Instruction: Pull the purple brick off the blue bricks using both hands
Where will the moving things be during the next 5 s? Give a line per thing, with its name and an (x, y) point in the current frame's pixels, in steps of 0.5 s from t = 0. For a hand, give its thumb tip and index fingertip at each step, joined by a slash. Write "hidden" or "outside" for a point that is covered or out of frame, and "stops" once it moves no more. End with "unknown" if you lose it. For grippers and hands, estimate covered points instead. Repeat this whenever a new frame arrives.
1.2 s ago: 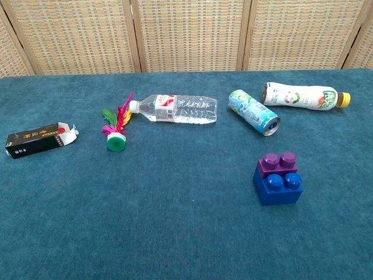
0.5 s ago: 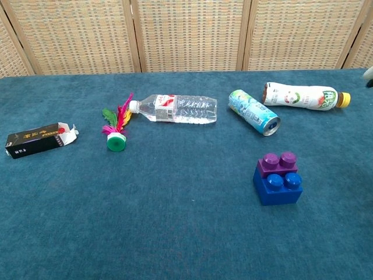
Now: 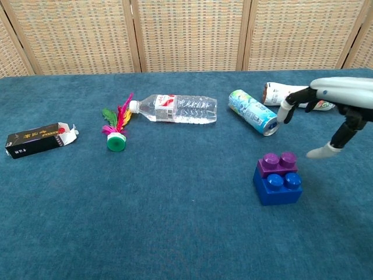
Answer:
purple brick: (277, 166) (277, 166) (269, 151) (246, 112) (220, 71) (205, 77) (199, 80) (207, 73) (242, 102) (275, 139) (279, 166)
blue brick: (277, 184) (277, 185) (266, 170) (235, 131) (198, 88) (183, 95) (176, 98) (168, 95) (124, 103) (82, 117) (85, 136)
left robot hand: outside outside outside outside (68, 108)/(100, 40) (129, 108)/(155, 54) (163, 116)/(175, 67) (163, 115)/(169, 69) (117, 122)/(128, 81) (72, 128)/(91, 87) (75, 125)/(99, 65)
right robot hand: (308, 155)/(280, 121) (276, 173)/(259, 149) (262, 156)/(256, 141) (240, 113)/(237, 98) (210, 66)/(213, 53) (195, 72)/(198, 59) (188, 74)/(191, 62) (199, 67)/(202, 54) (236, 101)/(235, 87) (273, 136)/(263, 113) (286, 138)/(259, 78)

